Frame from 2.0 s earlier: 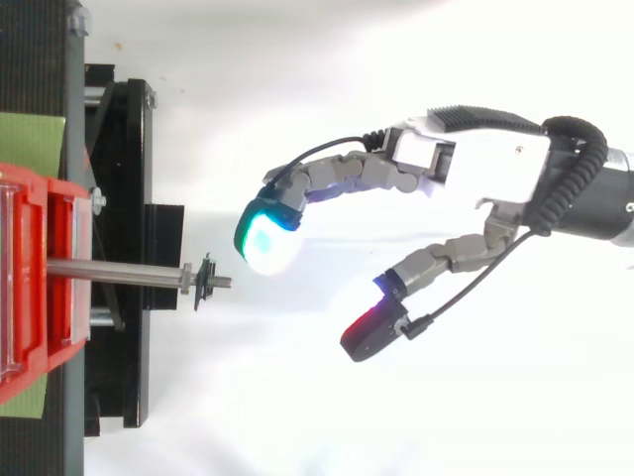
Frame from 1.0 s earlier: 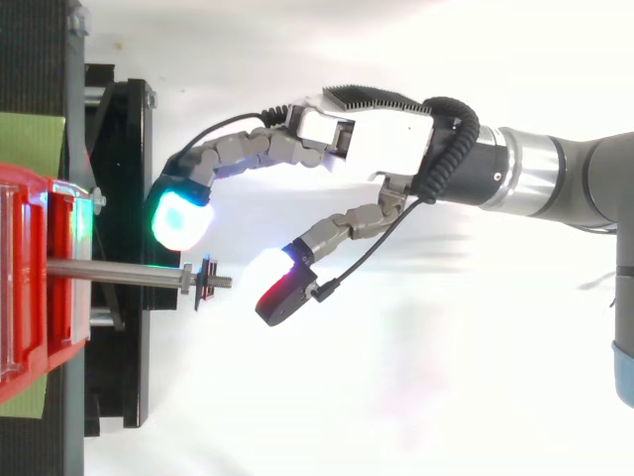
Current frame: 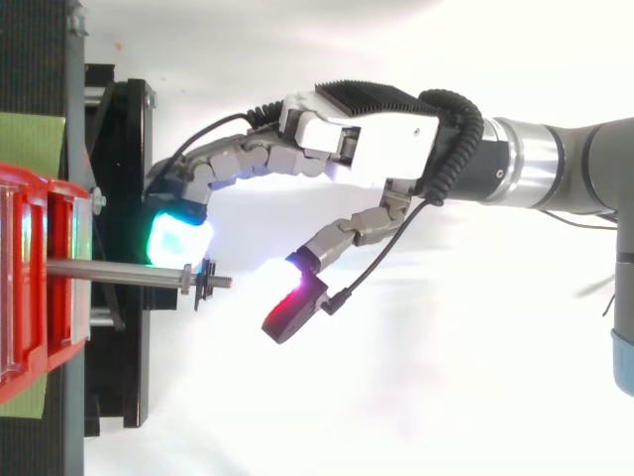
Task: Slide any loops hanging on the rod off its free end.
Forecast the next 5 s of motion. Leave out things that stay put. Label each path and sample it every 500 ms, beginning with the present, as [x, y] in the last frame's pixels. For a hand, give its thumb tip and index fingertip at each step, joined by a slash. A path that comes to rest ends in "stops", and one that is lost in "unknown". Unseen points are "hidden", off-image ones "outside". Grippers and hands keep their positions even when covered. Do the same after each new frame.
robot hand with glowing fingertips: [257, 322]/[170, 269] [244, 333]/[158, 281] [242, 339]/[162, 287] [240, 336]/[177, 289] [235, 331]/[186, 291] [228, 325]/[191, 294] [223, 320]/[195, 295] [221, 318]/[196, 294] [220, 316]/[197, 293] [218, 313]/[198, 293] [223, 329]/[196, 304]

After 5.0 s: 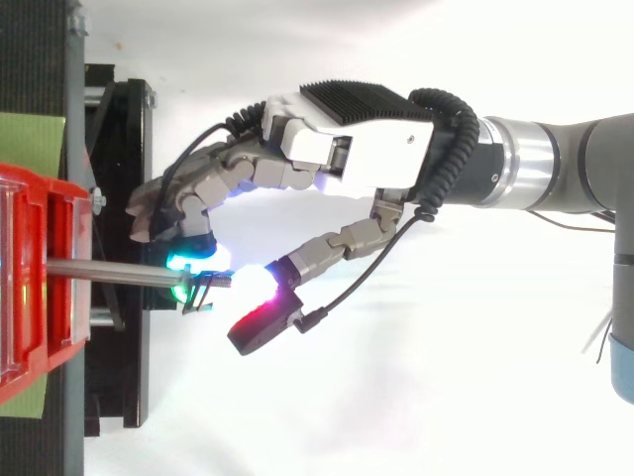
black rectangular loop: [200, 293] [196, 304] [227, 302] [258, 299] [284, 290] [311, 281] [318, 281] stops
black rectangular loop: [207, 291] [206, 302] [235, 300] [263, 298] [293, 289] [323, 279] [330, 278] stops
robot hand with glowing fingertips: [223, 329]/[196, 304] [231, 343]/[203, 314] [258, 339]/[230, 307] [285, 335]/[258, 299] [303, 323]/[279, 293] [320, 312]/[300, 287] [323, 312]/[306, 289] [325, 314]/[307, 290] [319, 304]/[307, 288] [325, 312]/[307, 288] [322, 307]/[309, 290]

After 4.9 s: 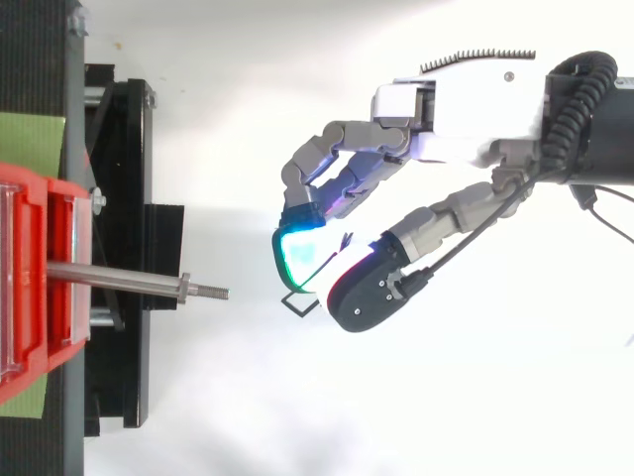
black rectangular loop: [317, 278] [323, 278] [324, 280] [324, 284] [327, 287] [332, 289] [343, 288] [350, 290] stops
black rectangular loop: [328, 275] [333, 276] [333, 278] [333, 281] [334, 284] [337, 286] [347, 285] [354, 287] stops
robot hand with glowing fingertips: [324, 309]/[308, 290] [317, 300]/[312, 290] [319, 307]/[312, 291] [325, 318]/[309, 295] [323, 318]/[309, 297] [319, 311]/[312, 296] [326, 306]/[323, 295] [334, 309]/[332, 296] stops

